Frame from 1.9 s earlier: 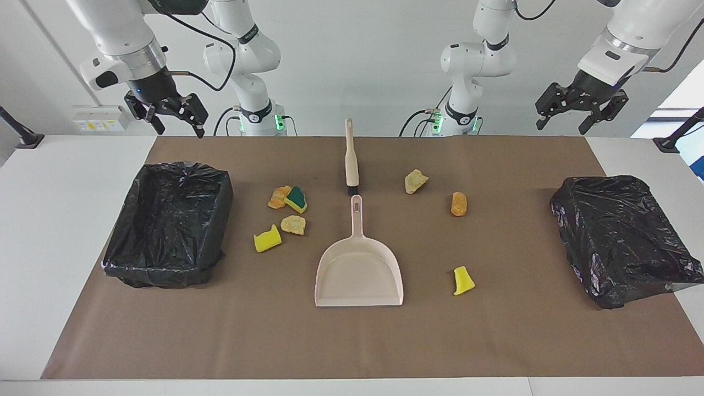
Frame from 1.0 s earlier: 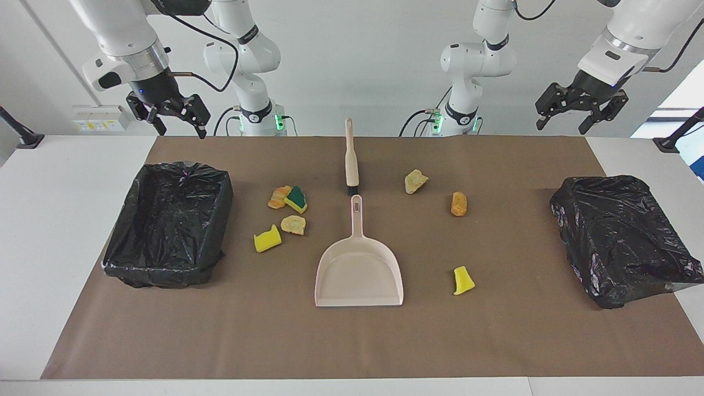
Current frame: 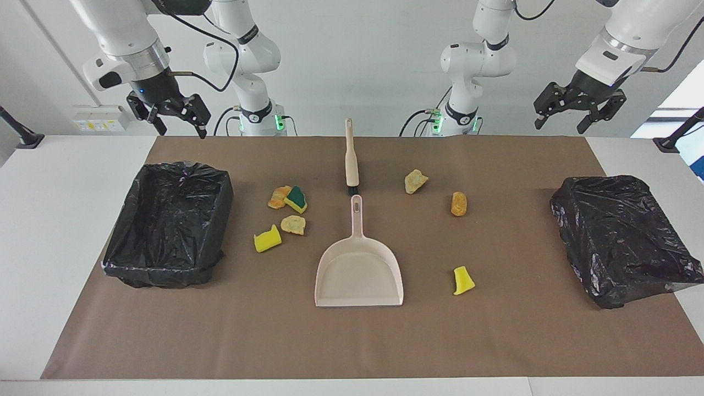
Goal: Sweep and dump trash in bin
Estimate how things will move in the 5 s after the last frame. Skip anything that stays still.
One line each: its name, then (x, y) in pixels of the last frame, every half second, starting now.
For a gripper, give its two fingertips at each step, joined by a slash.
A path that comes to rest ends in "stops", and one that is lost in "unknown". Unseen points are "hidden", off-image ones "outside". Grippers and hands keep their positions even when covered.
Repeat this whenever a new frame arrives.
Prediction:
hand brush with beige handle: (351, 161) (351, 161) (351, 161) (351, 161) (351, 161) (351, 161) (351, 161) (351, 161) (354, 162) (376, 172) (402, 186)
robot's left gripper: (538, 126)/(578, 129) (535, 125)/(575, 129) (480, 142)/(517, 146) (400, 151)/(433, 155) (348, 149)/(375, 152) (340, 145)/(366, 148) (334, 139)/(359, 142) (339, 140)/(356, 141) (357, 144)/(364, 144) (388, 155)/(397, 154) (444, 200)/(453, 201)
robot's right gripper: (165, 133)/(203, 136) (165, 133)/(203, 136) (165, 133)/(203, 136) (165, 133)/(203, 136) (165, 133)/(203, 136) (169, 129)/(205, 132) (170, 128)/(206, 131) (171, 129)/(207, 132) (180, 131)/(217, 132) (211, 154)/(247, 157) (286, 207)/(319, 212)

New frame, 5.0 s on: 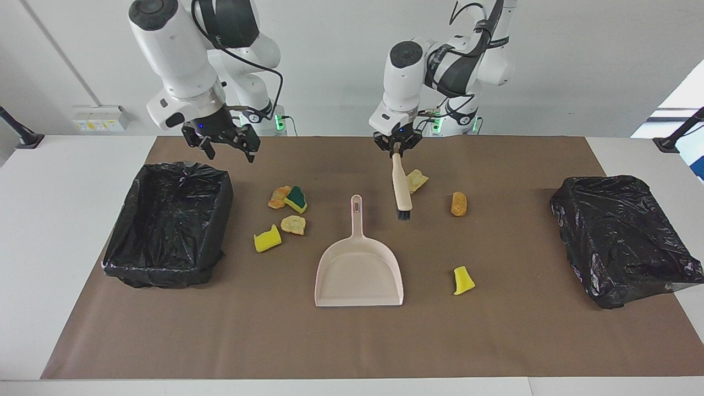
pink dustpan: (359, 265) (359, 265) (358, 265) (353, 267) (357, 269) (354, 260) (342, 230) (354, 203) (356, 197) stops
hand brush with beige handle: (400, 184) (477, 287) (497, 313) (478, 275) (461, 240) (452, 214) (451, 190) (483, 185) (488, 184) (464, 188) (424, 184)
yellow sponge wedge: (463, 280) (463, 280) (463, 280) (456, 259) (446, 233) (436, 212) (436, 212) (436, 211) (436, 211) (429, 211) (401, 213)
orange-brown nugget: (459, 204) (459, 204) (459, 204) (459, 204) (459, 204) (459, 204) (459, 204) (459, 204) (459, 204) (445, 202) (412, 200)
robot's left gripper: (443, 199)/(452, 200) (488, 259)/(498, 263) (507, 282)/(517, 287) (499, 261)/(507, 268) (483, 213)/(489, 219) (475, 179)/(481, 185) (488, 158)/(495, 164) (493, 152)/(501, 154) (484, 153)/(492, 153) (446, 163)/(454, 162) (404, 154)/(412, 154)
robot's right gripper: (284, 206)/(318, 211) (340, 212)/(371, 215) (343, 218)/(372, 220) (350, 220)/(364, 221) (348, 223)/(359, 222) (308, 199)/(318, 194) (303, 184)/(309, 177) (314, 186)/(317, 178) stops

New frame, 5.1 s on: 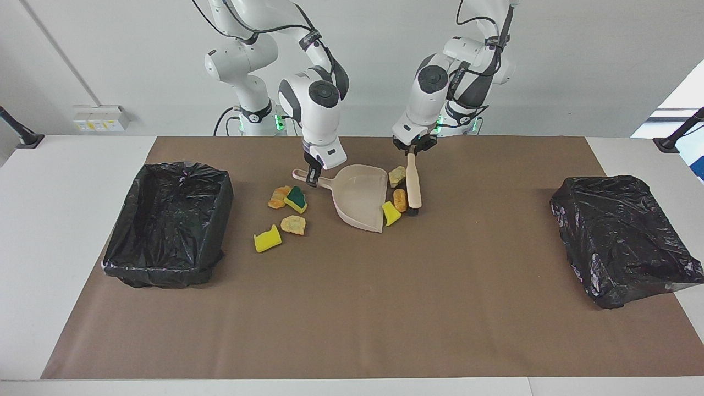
hand brush with beige handle: (412, 181) (386, 168) (401, 159) (412, 152) (392, 156) (362, 168) (365, 170) (401, 185) (420, 191) (442, 214) (425, 221)
yellow sponge wedge: (391, 213) (382, 213) (382, 213) (384, 210) (381, 206) (377, 205) (379, 208) (404, 228) (408, 229) (408, 229) (400, 222)
orange-brown nugget: (400, 199) (376, 198) (361, 195) (360, 192) (356, 191) (348, 201) (348, 201) (347, 203) stops
tan striped pastry piece: (398, 176) (391, 168) (387, 169) (387, 168) (381, 169) (348, 185) stops
robot's left gripper: (394, 149)/(402, 149) (371, 138)/(379, 140) (394, 131)/(402, 130) (394, 121)/(401, 118) (372, 138)/(378, 136) (347, 142)/(354, 141) (373, 149)/(381, 148) (392, 157)/(400, 156) (432, 169)/(441, 170) (437, 197)/(445, 200) (403, 175)/(410, 178)

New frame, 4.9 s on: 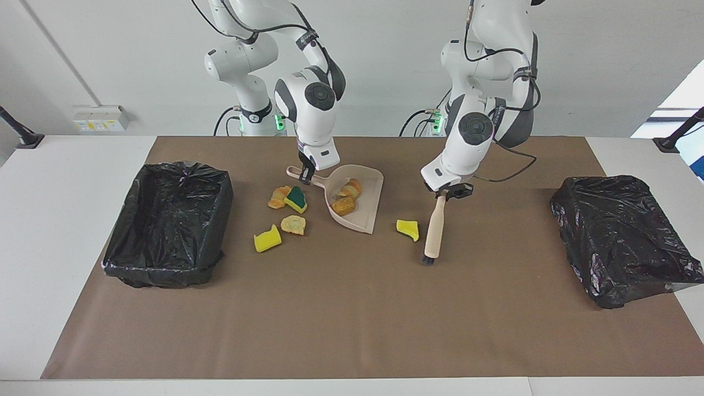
pink dustpan: (350, 196) (350, 196) (350, 196) (343, 198) (328, 199) (235, 190) (126, 182) (116, 185) (105, 188) (93, 181) (123, 180)
hand brush with beige handle: (436, 228) (374, 189) (375, 188) (396, 179) (413, 171) (399, 156) (389, 153) (387, 153) (383, 150) stops
yellow sponge wedge: (408, 229) (363, 188) (362, 188) (358, 190) (345, 192) (256, 185) (149, 177) (142, 181) (152, 197) (153, 205) (152, 206)
orange-brown nugget: (343, 206) (343, 206) (343, 206) (334, 207) (317, 207) (220, 200) (108, 189) (104, 193) (160, 217) (177, 224) (177, 224)
tan striped pastry piece: (350, 189) (346, 186) (346, 186) (340, 187) (325, 187) (239, 178) (132, 171) (125, 173) (141, 182) (160, 193) (167, 197)
robot's left gripper: (409, 180)/(416, 184) (382, 160)/(389, 163) (397, 159)/(404, 162) (413, 143)/(421, 145) (401, 136)/(409, 135) (384, 133)/(391, 132) (381, 130)/(389, 130) (380, 129)/(388, 128) (378, 130)/(389, 130) (387, 145)/(415, 146) (446, 145)/(481, 149)
robot's right gripper: (307, 184)/(310, 176) (307, 184)/(310, 176) (307, 184)/(310, 176) (298, 183)/(302, 175) (227, 168)/(235, 160) (127, 156)/(136, 148) (61, 151)/(71, 144) (45, 162)/(54, 154) (39, 162)/(48, 153) (23, 147)/(32, 138) (58, 140)/(70, 133)

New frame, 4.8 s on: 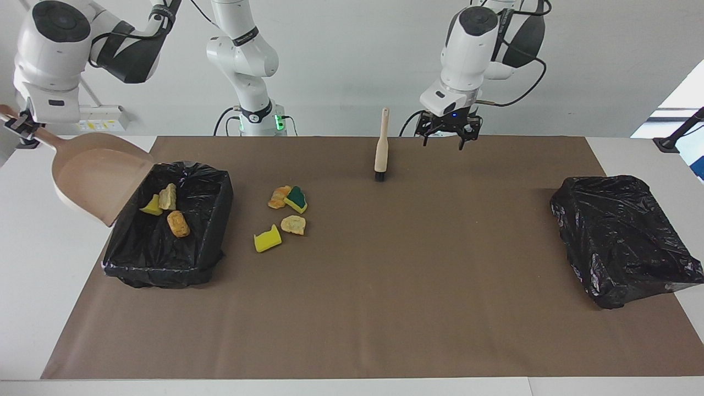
pink dustpan: (96, 173) (179, 196) (258, 217) (321, 232) (374, 246) (386, 253) stops
robot's left gripper: (427, 145)/(459, 148) (484, 132)/(523, 137) (510, 125)/(551, 129) (521, 127)/(562, 131) (528, 127)/(569, 130) (539, 127)/(580, 129) (539, 126)/(580, 129) (540, 124)/(581, 126) (541, 123)/(582, 126) (529, 125)/(571, 129) (432, 163)/(470, 168)
robot's right gripper: (28, 136)/(38, 127) (138, 155)/(152, 150) (265, 165)/(277, 164) (357, 192)/(368, 193) (384, 205)/(395, 206) (379, 210)/(389, 210) (379, 213)/(389, 213) (372, 208)/(397, 208) (367, 151)/(399, 151) (374, 117)/(401, 117) (369, 124)/(393, 125)

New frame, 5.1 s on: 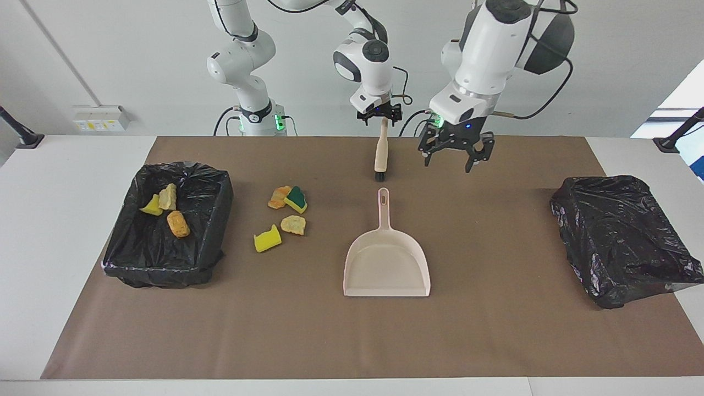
pink dustpan: (386, 257) (386, 257) (386, 257) (386, 257) (379, 259) (381, 262) (393, 257) (391, 235) (384, 217) (381, 207) (381, 205)
hand brush with beige handle: (382, 147) (382, 147) (382, 147) (382, 147) (369, 152) (348, 159) (324, 171) (279, 202) (269, 220) (289, 222) (300, 220)
yellow sponge chunk: (267, 239) (267, 239) (267, 239) (267, 239) (267, 239) (267, 239) (267, 239) (267, 239) (278, 237) (297, 234) (317, 235)
pale bread piece: (293, 224) (293, 224) (293, 224) (293, 224) (293, 224) (293, 224) (293, 224) (293, 224) (300, 222) (314, 218) (334, 212)
robot's left gripper: (423, 168)/(460, 173) (380, 200)/(412, 205) (374, 213)/(404, 217) (372, 218)/(401, 222) (380, 222)/(390, 224) (405, 227)/(414, 233) (431, 223)/(436, 231) (422, 212)/(423, 221) (412, 201)/(413, 210) (412, 197)/(413, 205) (413, 194)/(414, 203)
robot's right gripper: (369, 125)/(393, 125) (371, 126)/(394, 126) (379, 129)/(387, 129) (380, 131)/(387, 131) (368, 133)/(374, 133) (332, 138)/(340, 138) (293, 153)/(299, 153) (249, 185)/(258, 186) (254, 191)/(262, 191) (296, 190)/(304, 189) (284, 188)/(292, 188)

